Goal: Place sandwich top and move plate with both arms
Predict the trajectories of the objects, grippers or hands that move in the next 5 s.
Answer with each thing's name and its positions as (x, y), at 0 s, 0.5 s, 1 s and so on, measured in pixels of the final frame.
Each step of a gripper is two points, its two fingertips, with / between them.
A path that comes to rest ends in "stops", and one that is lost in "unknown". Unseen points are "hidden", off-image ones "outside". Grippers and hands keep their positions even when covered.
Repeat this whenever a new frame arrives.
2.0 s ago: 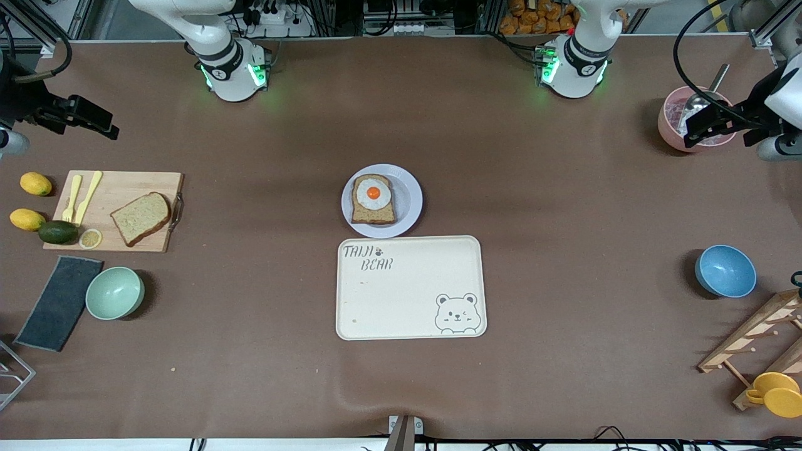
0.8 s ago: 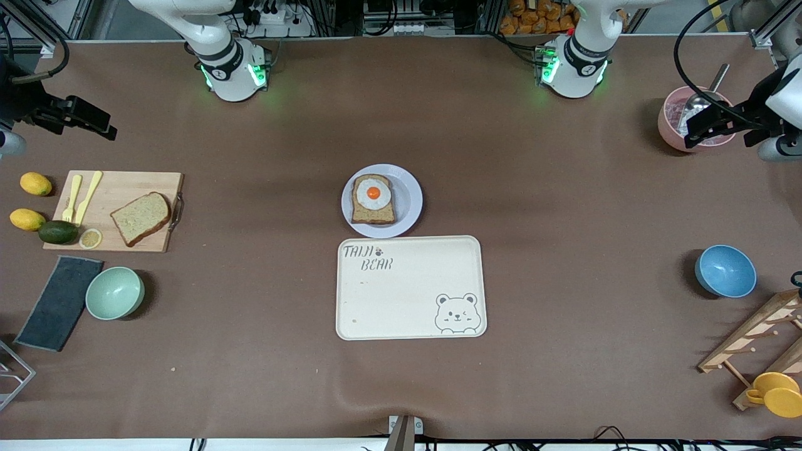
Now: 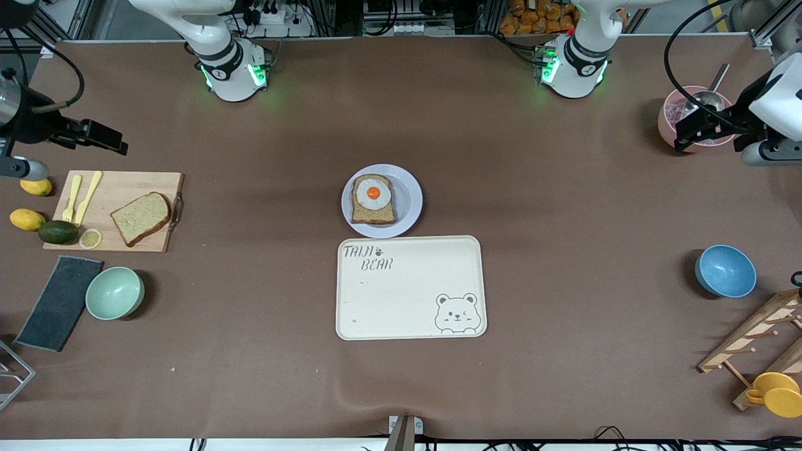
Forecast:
robot's left gripper: (679, 147)/(734, 146) (680, 147)/(735, 146) (679, 145)/(733, 145) (678, 145)/(732, 144) (680, 144)/(735, 143) (680, 143)/(736, 143) (680, 143)/(736, 143) (686, 138)/(743, 137) stops
robot's right gripper: (77, 145)/(124, 150) (61, 163)/(101, 175) (47, 180)/(85, 190) (53, 208)/(88, 201) (62, 226)/(95, 210) (83, 237)/(114, 217) (94, 237)/(120, 215) (105, 240)/(129, 217) (118, 235)/(134, 219) (121, 230)/(129, 221) (119, 224)/(121, 222)

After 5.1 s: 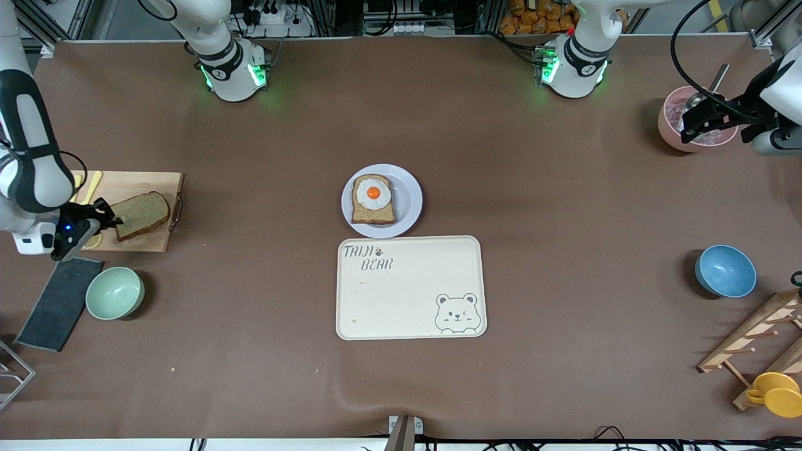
plain bread slice: (139, 215) (144, 212) (183, 224) (268, 205) (353, 181) (367, 189) (370, 196) stops
robot's right gripper: (116, 224)/(118, 222) (122, 221)/(123, 218) (163, 237)/(165, 234) (259, 220)/(259, 216) (346, 193)/(345, 189) (363, 201)/(362, 198) (363, 207)/(363, 204) (371, 216)/(368, 205) (361, 232)/(356, 197) (272, 271)/(282, 233) (138, 279)/(171, 245)

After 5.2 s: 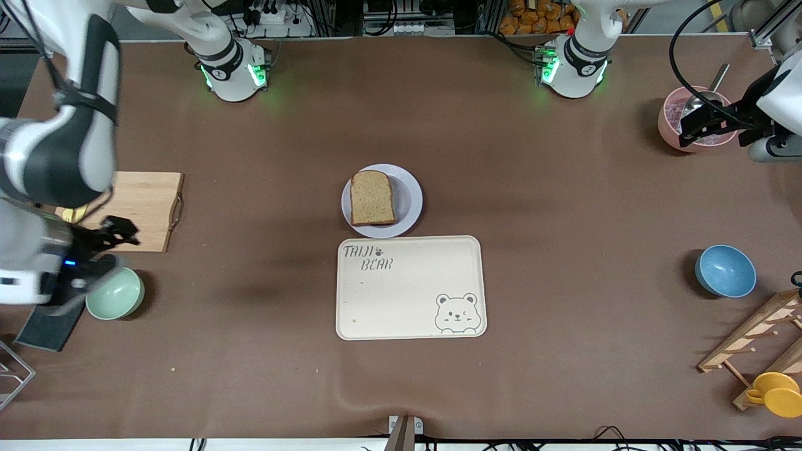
robot's left gripper: (684, 142)/(738, 141) (683, 142)/(738, 141) (678, 143)/(732, 143) (646, 155)/(693, 158) (605, 168)/(643, 172) (563, 178)/(597, 181) (538, 188)/(564, 192) (512, 197)/(530, 203) (475, 198)/(489, 205) (444, 188)/(455, 197) (427, 187)/(437, 198)
robot's right gripper: (92, 272)/(133, 242) (32, 206)/(82, 197) (22, 158)/(70, 156) (14, 139)/(65, 138) (6, 141)/(59, 140) outside/(53, 147) (9, 142)/(62, 140) (25, 139)/(77, 136) (42, 138)/(94, 132) (53, 138)/(104, 131) (53, 138)/(105, 131)

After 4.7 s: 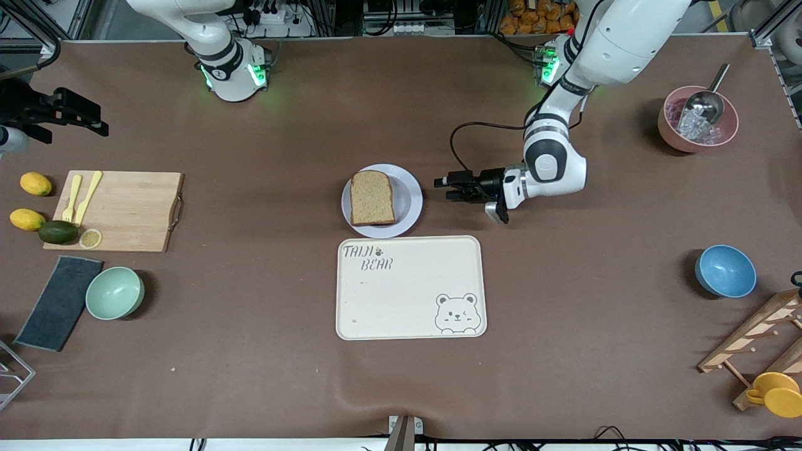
plain bread slice: (371, 198) (371, 198) (371, 198) (371, 198) (371, 198) (370, 199) (369, 199) (368, 201) (363, 204) (365, 217) (370, 234)
round lavender plate: (382, 200) (382, 200) (382, 200) (382, 200) (382, 201) (381, 202) (380, 203) (379, 205) (374, 208) (376, 220) (381, 235)
bread slice with fried egg: (372, 199) (372, 199) (372, 199) (372, 199) (372, 199) (371, 200) (370, 201) (369, 203) (364, 207) (366, 219) (372, 235)
robot's left gripper: (435, 185)/(446, 195) (421, 188)/(430, 198) (413, 185)/(422, 195) (411, 186)/(420, 195) (409, 192)/(416, 200) (410, 199)/(412, 201) (410, 202)/(410, 203) (409, 203)/(410, 203) (404, 205)/(404, 205) (400, 205)/(400, 206) (413, 223)/(413, 223)

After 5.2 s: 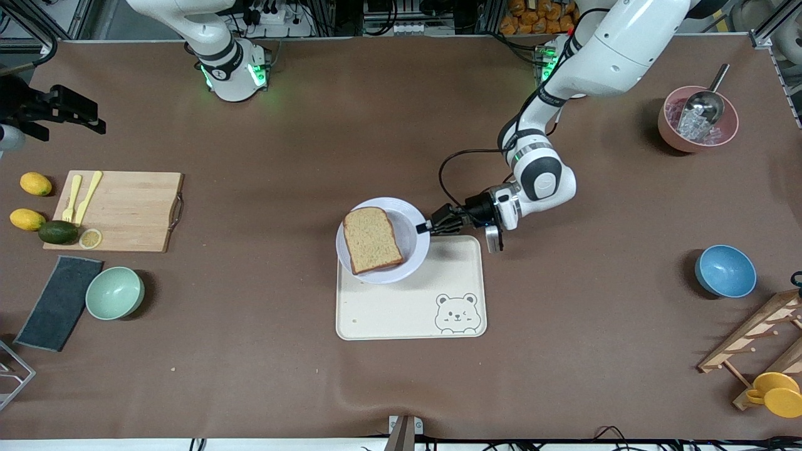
plain bread slice: (372, 239) (402, 275) (424, 291) (429, 290) (429, 287) (431, 286) (439, 284) stops
round lavender plate: (382, 241) (412, 272) (432, 286) (436, 284) (436, 282) (439, 281) (445, 279) stops
bread slice with fried egg: (373, 241) (403, 276) (425, 291) (429, 290) (429, 288) (431, 287) (439, 286) stops
robot's left gripper: (417, 231)/(417, 232) (446, 262)/(446, 263) (464, 272)/(464, 272) (464, 269)/(465, 269) (465, 268)/(467, 269) (472, 264)/(479, 266) (478, 261)/(487, 264) (483, 260)/(495, 264) (493, 256)/(508, 262) (507, 249)/(531, 255) (534, 227)/(568, 233)

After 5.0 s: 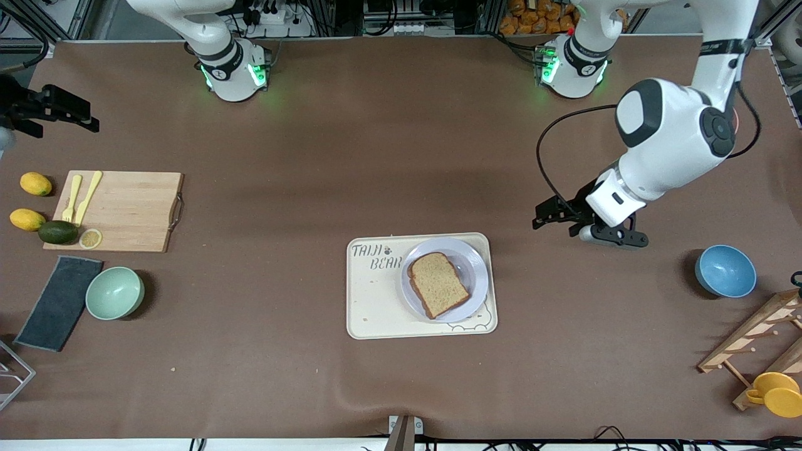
robot's left gripper: (535, 227)/(568, 233) (564, 203)/(605, 207) (605, 187)/(652, 189) (644, 180)/(693, 179) (658, 167)/(710, 165) (662, 153)/(715, 151) (661, 152)/(714, 149) (666, 148)/(718, 145) (666, 145)/(719, 141) (664, 143)/(715, 140) (666, 138)/(718, 135)

